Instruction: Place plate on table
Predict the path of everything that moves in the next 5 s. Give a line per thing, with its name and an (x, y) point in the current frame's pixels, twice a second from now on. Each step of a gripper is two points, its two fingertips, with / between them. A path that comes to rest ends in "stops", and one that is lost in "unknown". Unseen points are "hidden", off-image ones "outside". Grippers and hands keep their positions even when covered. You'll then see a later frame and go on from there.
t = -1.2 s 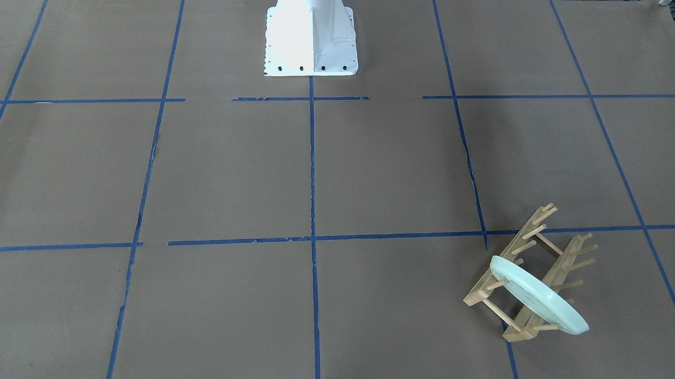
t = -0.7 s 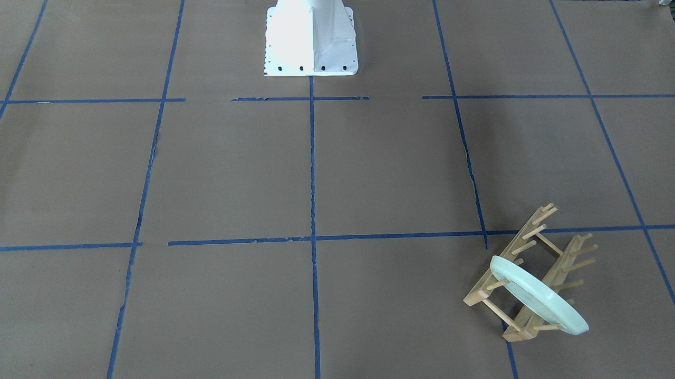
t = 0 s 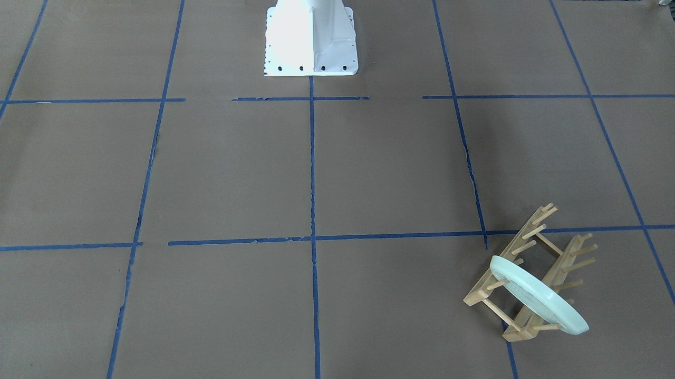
pale mint plate: (539, 295) (539, 295) (539, 295) (539, 295) (539, 295) (542, 290) (553, 274) (564, 258) (510, 227) (418, 187) (403, 169)
robot's left gripper: outside outside outside (645, 277)/(645, 288) (579, 301)/(592, 323) (568, 307)/(579, 326) (568, 314)/(568, 315) (609, 287)/(610, 288) (530, 243)/(530, 244) (394, 201)/(393, 202) (364, 180)/(363, 180)

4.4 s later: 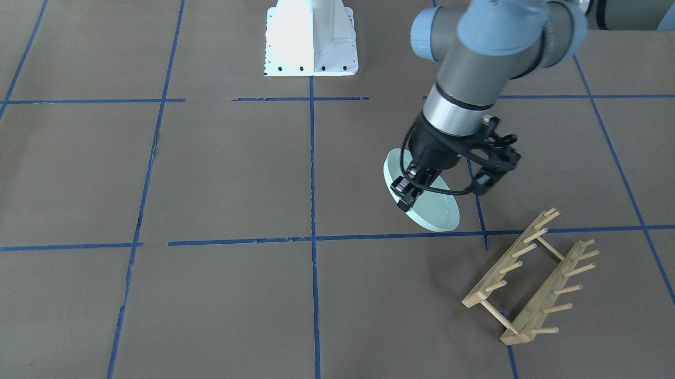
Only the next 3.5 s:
pale mint plate: (421, 191) (406, 173) (391, 156) stops
robot's left gripper: (407, 209)/(406, 209) (365, 182)/(365, 182) (364, 173)/(359, 175) (411, 167)/(374, 180) (585, 196)/(531, 197) outside outside outside

